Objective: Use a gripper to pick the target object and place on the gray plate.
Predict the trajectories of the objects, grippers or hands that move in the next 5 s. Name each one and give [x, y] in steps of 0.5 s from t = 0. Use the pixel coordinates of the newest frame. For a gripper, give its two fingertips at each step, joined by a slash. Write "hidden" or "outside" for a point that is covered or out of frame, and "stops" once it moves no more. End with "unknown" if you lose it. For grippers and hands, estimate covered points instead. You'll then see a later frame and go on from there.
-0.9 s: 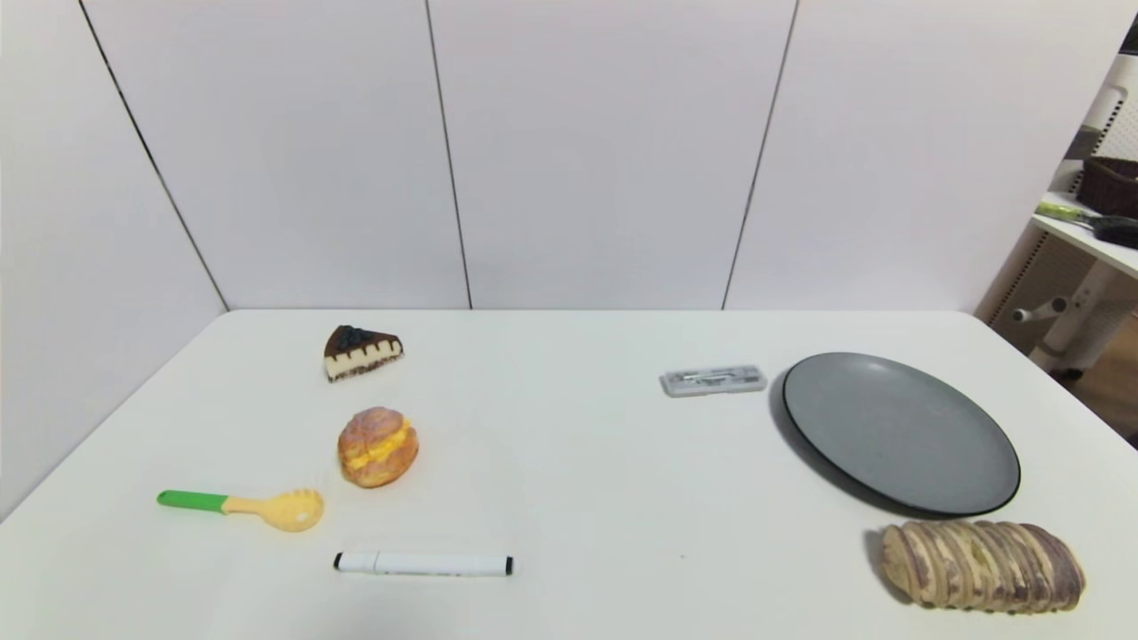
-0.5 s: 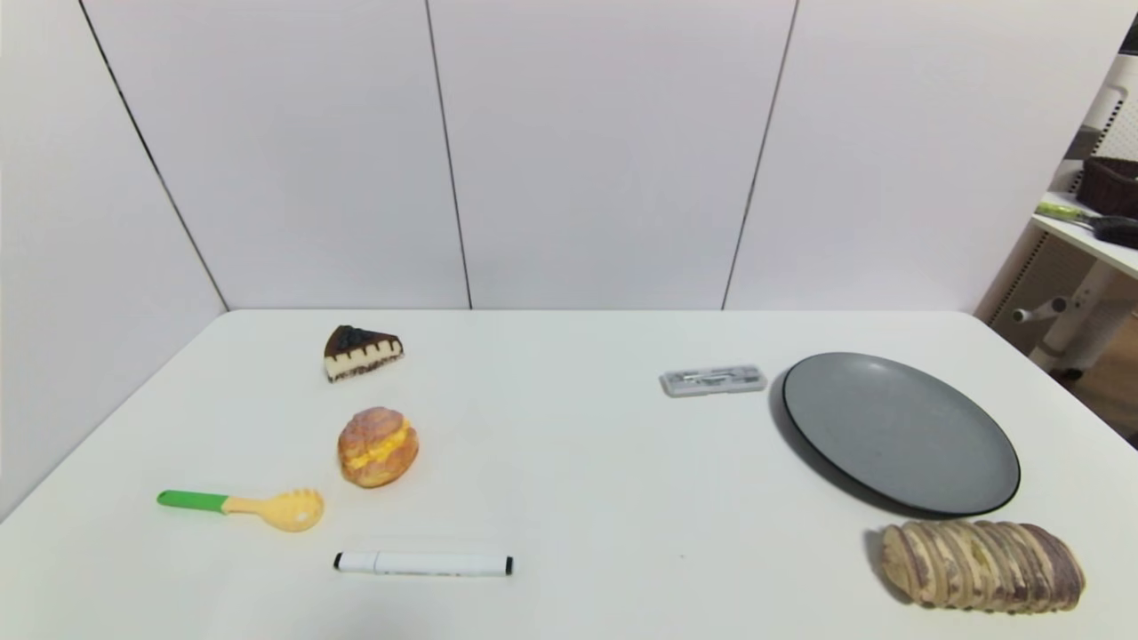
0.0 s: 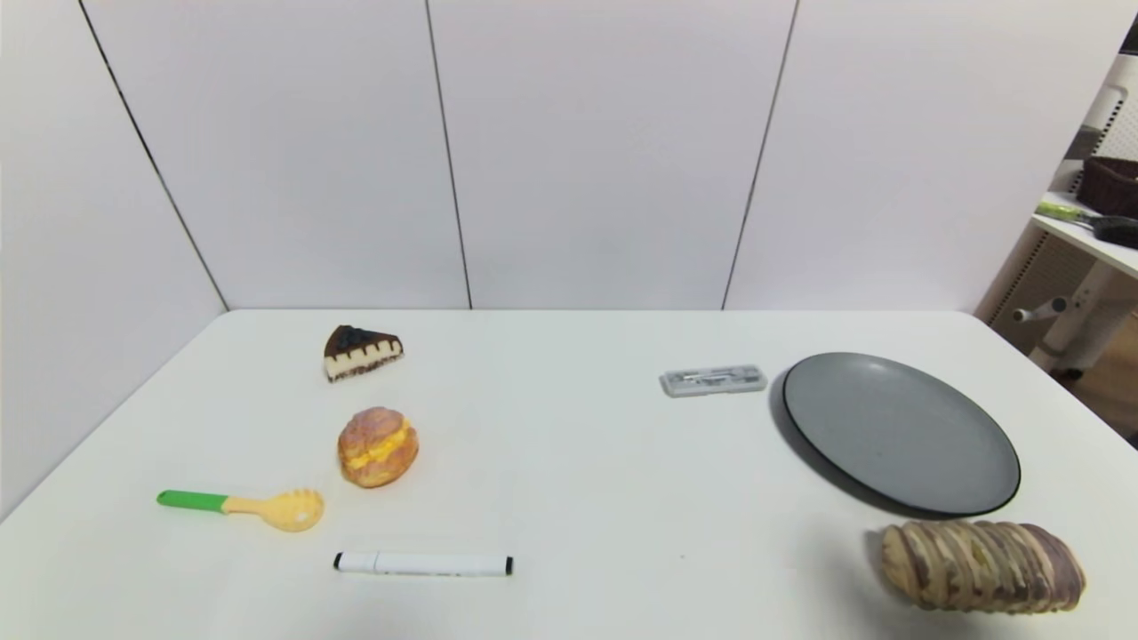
clear plastic compass case: [713, 380] [713, 380] [713, 380] [713, 380] [713, 380] [713, 380] [713, 380] [713, 380] [723, 380] [787, 378] [851, 376]
robot's right gripper: outside [872, 350]/[947, 316] [741, 342]/[761, 284] [712, 375]/[715, 319] [706, 388]/[707, 340] [705, 407]/[702, 358] [707, 412]/[703, 361] [707, 402]/[704, 372] [708, 390]/[707, 375] [739, 354]/[738, 339] [828, 364]/[828, 350]

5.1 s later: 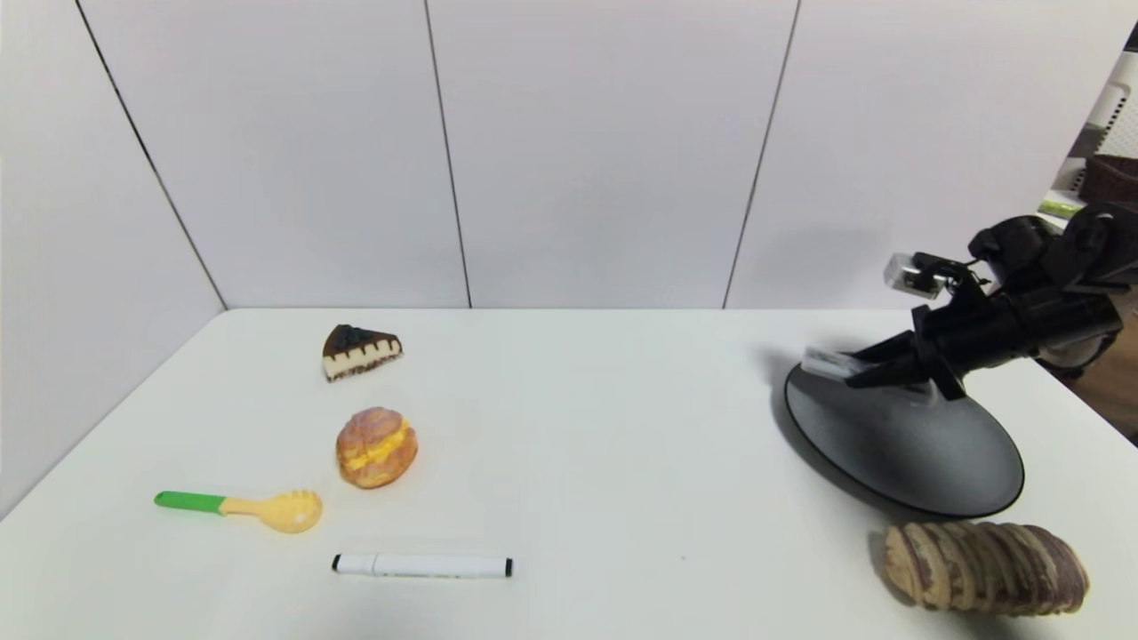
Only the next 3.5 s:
clear plastic compass case: [868, 375] [880, 388] [891, 402] stops
robot's right gripper: [853, 380]/[853, 365] [891, 407]/[890, 391] [895, 419]/[892, 382] [990, 403]/[989, 352] [1078, 487]/[1135, 443] [1136, 627]/outside outside outside

